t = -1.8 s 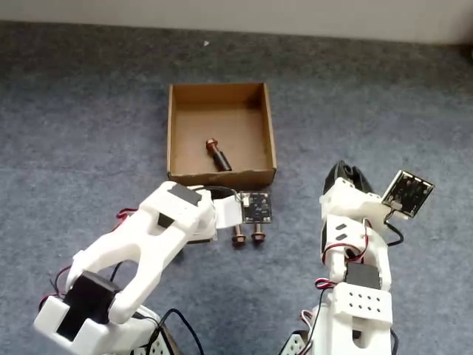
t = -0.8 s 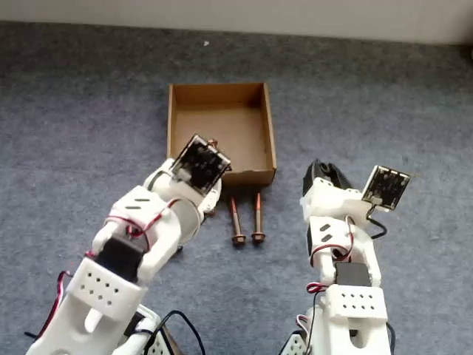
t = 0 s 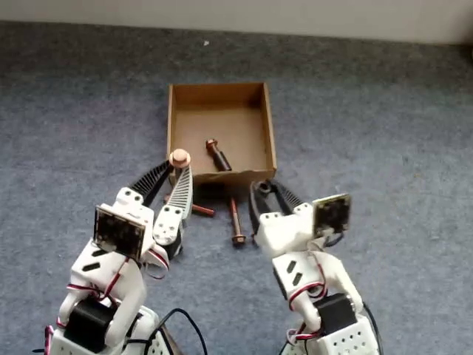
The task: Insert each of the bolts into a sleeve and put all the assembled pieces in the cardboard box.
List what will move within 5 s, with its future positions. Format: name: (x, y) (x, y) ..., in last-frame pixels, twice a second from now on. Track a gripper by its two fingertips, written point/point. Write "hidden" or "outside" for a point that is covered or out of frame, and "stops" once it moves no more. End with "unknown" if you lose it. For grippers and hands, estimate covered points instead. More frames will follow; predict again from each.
copper bolt: (180, 166) (186, 169) (193, 173) (199, 176) (204, 179) (210, 182) (214, 189) (217, 198) (249, 184) (263, 181) (268, 179)
black sleeve: (265, 190) (246, 195) (228, 201) (209, 206) (211, 204) (213, 202) (215, 201) (217, 202) (249, 190) (263, 188) (268, 187)
left gripper: (171, 161)/(188, 165) (177, 165)/(195, 168) (183, 168)/(202, 171) (189, 172)/(209, 175) (195, 174)/(214, 179) (201, 177)/(220, 183) (200, 180)/(224, 189) (195, 184)/(228, 198) (158, 168)/(181, 174) (120, 180)/(134, 180) (107, 195)/(119, 195)
right gripper: (253, 183)/(272, 181) (235, 194)/(253, 186) (216, 205)/(233, 191) (198, 216)/(214, 196) (200, 213)/(217, 195) (202, 211)/(220, 194) (205, 209)/(223, 191) (208, 206)/(224, 187) (238, 185)/(258, 173) (251, 179)/(272, 171) (257, 177)/(278, 169)

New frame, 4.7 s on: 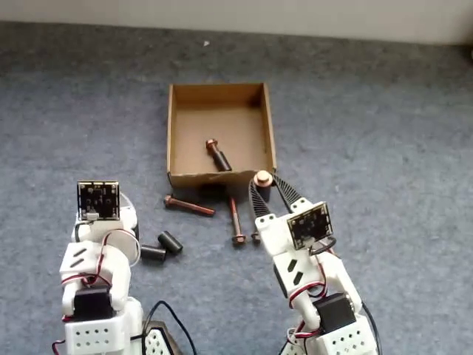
bolt with black sleeve: (219, 156) (219, 156) (219, 156) (219, 156) hidden hidden hidden hidden hidden hidden (200, 163)
copper bolt: (263, 183) (272, 177) (254, 138) hidden hidden hidden (220, 147) (212, 148) (208, 149) hidden hidden
black sleeve: (263, 190) (272, 184) (255, 144) hidden hidden hidden (221, 149) (213, 150) (208, 150) hidden hidden
right gripper: (252, 180)/(273, 174) (261, 175)/(282, 166) (245, 136)/(264, 132) (238, 128)/(255, 126) (231, 150)/(245, 144) (217, 177)/(231, 167) (205, 206)/(215, 186) (205, 205)/(213, 184) (206, 203)/(213, 183) (210, 198)/(217, 181) (213, 193)/(221, 179)

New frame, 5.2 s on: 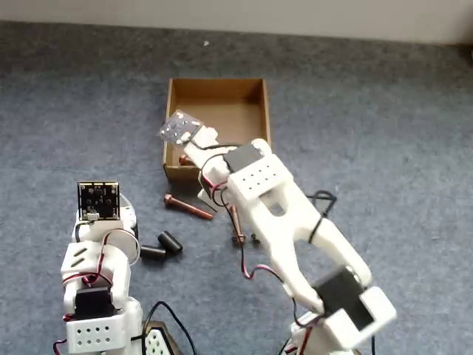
copper bolt: (188, 206) (188, 206) (188, 206) (188, 206) (188, 206) (188, 206) (188, 206) (186, 208) (181, 206) (181, 173) (184, 170)
black sleeve: hidden hidden hidden (313, 198) (313, 200) (313, 201) (313, 201) (313, 201) (313, 201) (313, 201) (293, 209)
left gripper: (108, 195)/(119, 195) (107, 197)/(117, 196) (107, 198)/(115, 198) (106, 200)/(113, 199) (124, 193)/(132, 193) (141, 192)/(155, 188) (155, 196)/(178, 187) (164, 205)/(185, 195) (171, 199)/(181, 194) (168, 165)/(179, 160) (171, 162)/(183, 157)
right gripper: (214, 191)/(222, 178) (244, 194)/(256, 186) (274, 197)/(289, 193) (305, 200)/(322, 200) (304, 203)/(322, 203) (304, 203)/(321, 203) (304, 203)/(321, 203) (304, 203)/(321, 203) (304, 203)/(321, 203) (304, 203)/(321, 203) (285, 212)/(302, 209)

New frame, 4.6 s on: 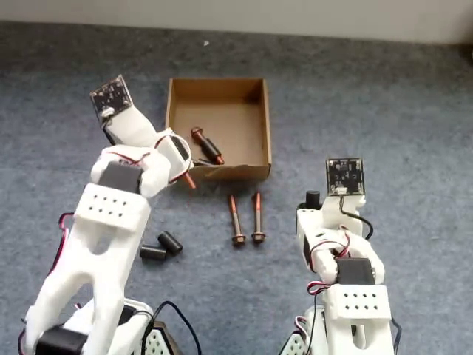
copper bolt: (181, 166) (185, 171) (189, 175) (194, 180) (205, 186) (217, 193) (229, 199) (236, 206) (245, 209) (264, 196) (277, 188)
black sleeve: (313, 201) (289, 211) (265, 221) (241, 231) (241, 231) (242, 231) (242, 231) (247, 227) (253, 221) (267, 205) (276, 195)
left gripper: (168, 158)/(178, 153) (172, 162)/(184, 158) (176, 167)/(189, 162) (180, 171)/(195, 166) (193, 176)/(208, 173) (205, 181)/(220, 179) (218, 186)/(233, 186) (226, 195)/(242, 195) (233, 203)/(250, 206) (236, 211)/(255, 216) (212, 202)/(229, 206)
right gripper: (304, 203)/(321, 203) (280, 215)/(297, 211) (256, 226)/(273, 218) (232, 237)/(248, 225) (233, 237)/(249, 224) (234, 237)/(250, 224) (234, 237)/(251, 223) (238, 233)/(253, 218) (244, 225)/(258, 211) (256, 203)/(275, 195) (265, 190)/(286, 186)

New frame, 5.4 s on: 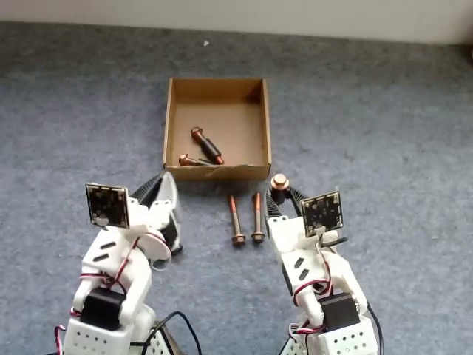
copper bolt: (279, 189) (286, 173) (274, 130) (247, 131) (236, 144) (228, 152) stops
black sleeve: (279, 195) (285, 179) (273, 136) (248, 137) (238, 150) (232, 158) stops
left gripper: (162, 174)/(169, 172) (148, 186)/(153, 187) (147, 190)/(152, 191) (142, 190)/(147, 191) (117, 192)/(123, 191) (91, 194)/(98, 193) (69, 197)/(75, 197) stops
right gripper: (268, 190)/(287, 186) (274, 174)/(295, 171) (262, 131)/(284, 129) (238, 135)/(259, 133) (228, 153)/(252, 148) (202, 188)/(226, 177) (163, 238)/(180, 219) (167, 250)/(180, 231) (176, 240)/(187, 228) (211, 211)/(222, 200) (281, 218)/(296, 213)

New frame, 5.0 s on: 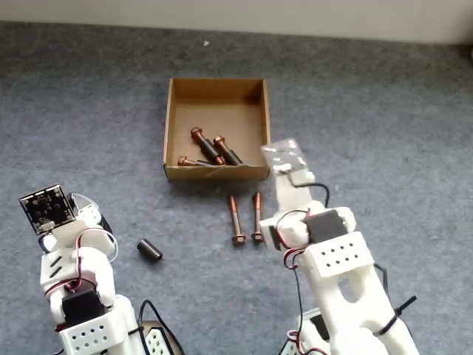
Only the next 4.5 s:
copper bolt: (236, 221) (236, 221) (236, 221) (236, 221) (236, 221) (236, 221) (220, 231) (216, 241) stops
copper bolt: (258, 218) (258, 218) (258, 218) (258, 218) (258, 218) (258, 218) (229, 220) (221, 231) (220, 234) hidden
left gripper: (69, 195)/(76, 195) (117, 188)/(125, 188) (159, 189)/(171, 192) (198, 192)/(216, 200) (233, 197)/(258, 209) (241, 200)/(265, 213) (212, 204)/(228, 210) (199, 211)/(211, 219) (209, 217)/(217, 230) (222, 221)/(227, 237)
right gripper: (281, 218)/(296, 213) (319, 221)/(335, 222) (336, 221)/(352, 225) (347, 220)/(363, 226) stops

